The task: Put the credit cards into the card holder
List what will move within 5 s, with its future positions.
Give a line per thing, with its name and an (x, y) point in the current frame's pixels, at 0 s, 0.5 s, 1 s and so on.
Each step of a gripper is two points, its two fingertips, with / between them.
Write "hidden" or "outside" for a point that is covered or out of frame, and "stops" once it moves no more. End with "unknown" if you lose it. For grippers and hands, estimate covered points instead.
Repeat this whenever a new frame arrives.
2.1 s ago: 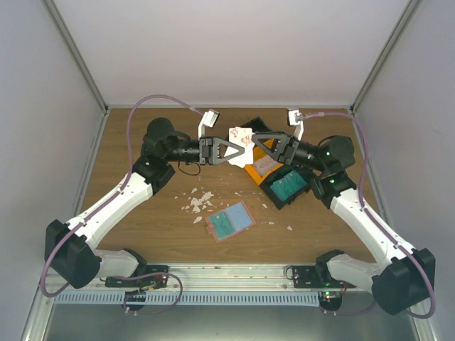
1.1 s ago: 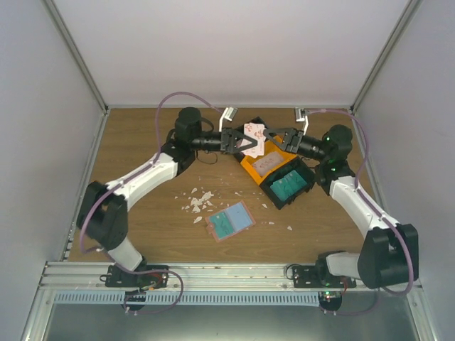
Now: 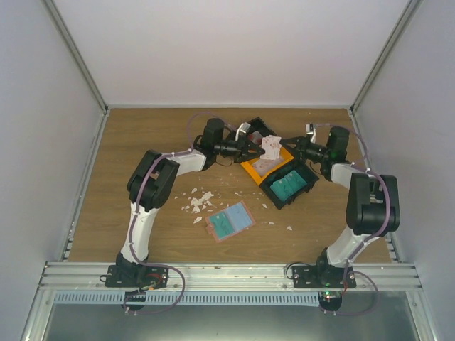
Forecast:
white card with red floral print: (270, 148) (270, 149) (269, 150) (266, 155) (261, 154) (254, 153) (247, 154) (241, 160) (237, 169) (231, 186) (225, 204)
white card with red floral print: (272, 147) (272, 147) (275, 146) (279, 147) (275, 153) (269, 160) (265, 164) stops
robot's left gripper: (264, 154)/(265, 153) (264, 154)/(265, 153) (263, 157)/(264, 156) (263, 158)/(263, 158) (259, 157)/(259, 157) (252, 158)/(253, 158) (241, 164)/(241, 164) (235, 169)/(235, 169) (233, 177)/(234, 177) (228, 186)/(228, 186) (218, 217)/(219, 217)
robot's right gripper: (281, 142)/(281, 142) (281, 141)/(281, 141) (283, 141)/(283, 141) (286, 141)/(286, 142) (286, 146)/(286, 146) (276, 132)/(285, 137) (257, 155)/(267, 152) (242, 165)/(243, 164) (240, 175)/(240, 175) (240, 188)/(245, 186) (252, 204)/(267, 203)

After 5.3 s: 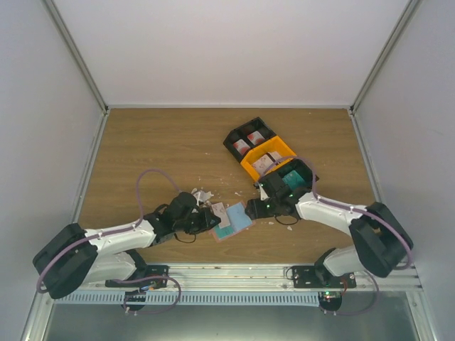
white card with red floral print: (221, 215) (218, 219) (218, 219) (217, 221) (215, 224) (214, 227) (214, 228) (214, 229) (215, 230) (214, 228) (219, 227)
pink card holder with clear sleeves: (230, 221) (228, 223) (225, 225) (223, 226) (221, 227) (220, 228) stops
robot's left gripper: (219, 220)/(220, 220) (218, 224)/(219, 224) (216, 226)/(216, 225) (215, 225)/(216, 225) (211, 227)/(212, 227) (210, 230)/(211, 230) (210, 233)/(210, 232) (209, 235)/(209, 234) (212, 235)/(212, 235) (210, 234)/(211, 233) (216, 233)/(217, 232)
robot's right gripper: (246, 212)/(261, 210) (241, 219)/(249, 217) (241, 221)/(247, 220) (240, 225)/(244, 225) (239, 226)/(242, 226) (239, 226)/(242, 226) (238, 226)/(242, 226) (238, 226)/(241, 226) stops

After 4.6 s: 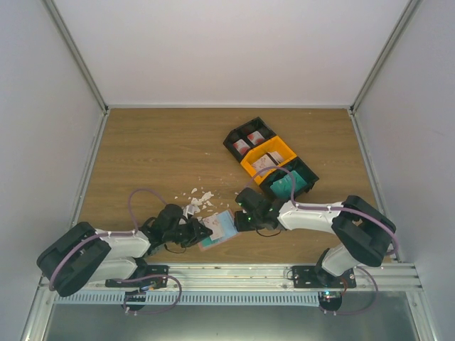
white card with red floral print: (214, 227) (221, 227) (223, 227) (223, 230) (222, 234) (225, 233) (227, 233) (228, 232) stops
robot's left gripper: (210, 233)/(212, 232) (217, 234)/(219, 233) (221, 234)/(228, 231) (211, 238)/(225, 234) (204, 241)/(221, 237) (212, 238)/(221, 237) (214, 238)/(227, 239) (218, 240)/(221, 240) stops
robot's right gripper: (236, 225)/(238, 224) (236, 224)/(238, 224) (236, 224)/(239, 224) (238, 226)/(244, 225) (238, 228)/(247, 227) (240, 228)/(249, 228) (244, 228)/(254, 227) (241, 228)/(251, 228) (236, 231)/(241, 231) (234, 234)/(237, 234) (236, 235)/(241, 235)

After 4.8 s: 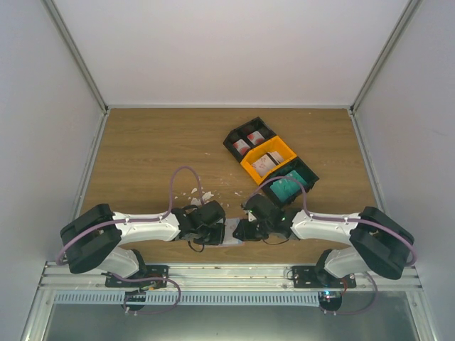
pink card holder with clear sleeves: (223, 232) (223, 232) (223, 232) (223, 232) (223, 232) (223, 232) (229, 227) stops
robot's left gripper: (222, 239)/(222, 239) (222, 239)/(222, 239) (222, 239)/(222, 239) (222, 239)/(222, 239) (222, 239)/(222, 239) (222, 239)/(223, 239) (211, 230)/(220, 230) (192, 224)/(203, 223) (195, 220)/(207, 219) (216, 215)/(229, 214) (234, 205)/(247, 203)
robot's right gripper: (234, 235)/(238, 235) (237, 235)/(239, 235) (234, 232)/(239, 232) (234, 235)/(238, 235) (232, 234)/(237, 234) (231, 233)/(231, 233) (234, 227)/(236, 227) (211, 226)/(221, 223) (218, 216)/(230, 213) (280, 180)/(291, 180) (283, 181)/(295, 180)

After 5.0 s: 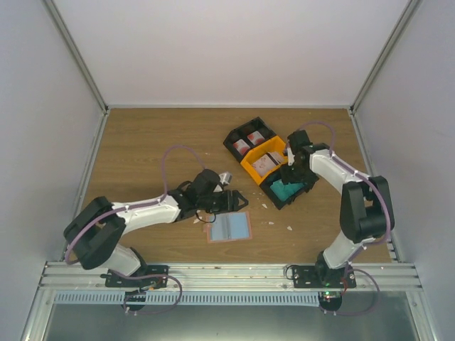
robot's left gripper: (235, 205)/(248, 203) (257, 205)/(266, 203) (267, 203)/(271, 202) (266, 203)/(272, 201) (266, 199)/(274, 197) (272, 191)/(277, 190) (272, 191)/(276, 190) (272, 191)/(276, 191) (272, 191)/(276, 191) (272, 191)/(276, 191) (267, 185)/(276, 184)
robot's right gripper: (283, 181)/(295, 179) (281, 184)/(292, 182) (281, 184)/(286, 184) (282, 184)/(291, 183) (282, 184)/(290, 183) (278, 184)/(282, 184) (280, 185)/(288, 184) (281, 184)/(284, 184) (276, 186)/(280, 185) (277, 187)/(277, 187) (284, 172)/(284, 172)

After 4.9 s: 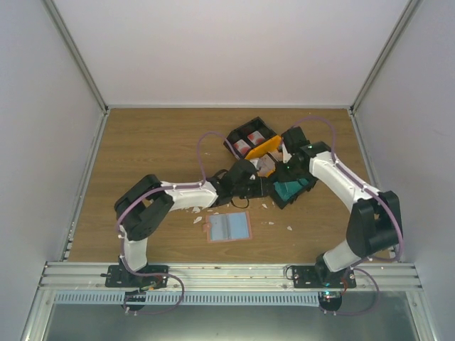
teal credit card: (284, 187) (268, 174) (256, 187) (245, 198) (242, 195) (241, 197) (238, 206) (234, 216) (232, 223) (229, 227) (226, 228)
robot's left gripper: (266, 188)/(275, 187) (252, 182)/(268, 183) (236, 190)/(247, 193) (240, 194)/(241, 195) (237, 191)/(237, 191) (236, 194)/(236, 194) (214, 207)/(225, 206) (198, 231)/(208, 230) (201, 235)/(208, 233) stops
robot's right gripper: (283, 177)/(283, 177) (271, 169)/(272, 169) (252, 187)/(252, 187) (251, 192)/(251, 192) (247, 202)/(248, 201) (245, 201)/(245, 200) (246, 208)/(247, 208) (237, 225)/(238, 225) (234, 225)/(234, 225) (234, 227)/(234, 227) (229, 230)/(229, 230)

